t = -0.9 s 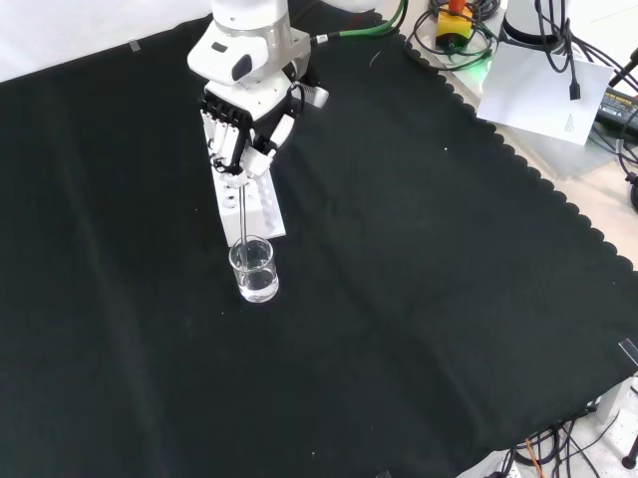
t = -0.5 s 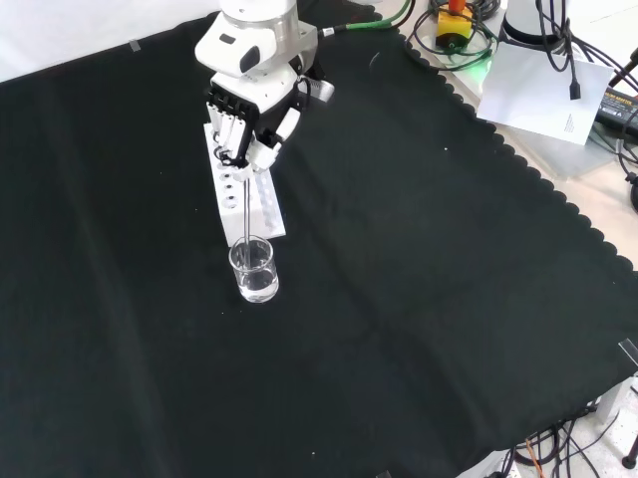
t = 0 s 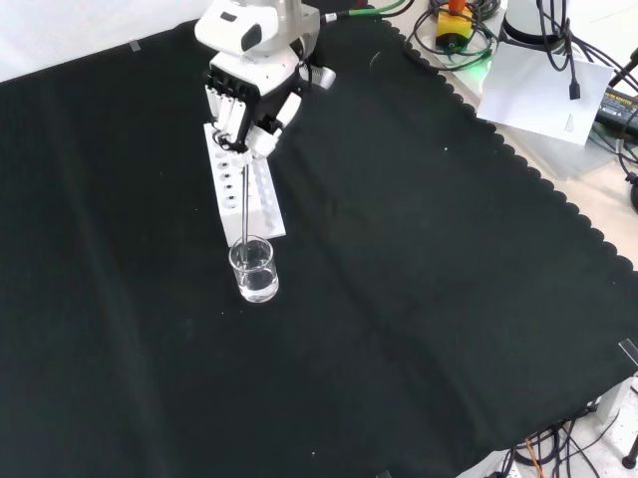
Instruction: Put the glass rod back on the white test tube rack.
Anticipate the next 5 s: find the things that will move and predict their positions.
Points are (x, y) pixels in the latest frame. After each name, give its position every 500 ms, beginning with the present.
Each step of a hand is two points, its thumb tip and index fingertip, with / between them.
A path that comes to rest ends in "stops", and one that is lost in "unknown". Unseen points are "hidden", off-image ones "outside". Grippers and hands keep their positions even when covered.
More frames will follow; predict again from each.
glass rod: (245, 210) (234, 185) (223, 160) (218, 142) (229, 131) (237, 127) (241, 134) (246, 141) (249, 152) (251, 168) (248, 177)
white five-fingered robot hand: (253, 151)/(239, 160) (242, 125)/(227, 133) (231, 99)/(215, 106) (226, 83)/(210, 88) (239, 71)/(223, 76) (248, 68)/(232, 72) (252, 75)/(237, 79) (257, 82)/(241, 87) (259, 94)/(245, 99) (260, 113)/(246, 119) (255, 124)/(241, 130)

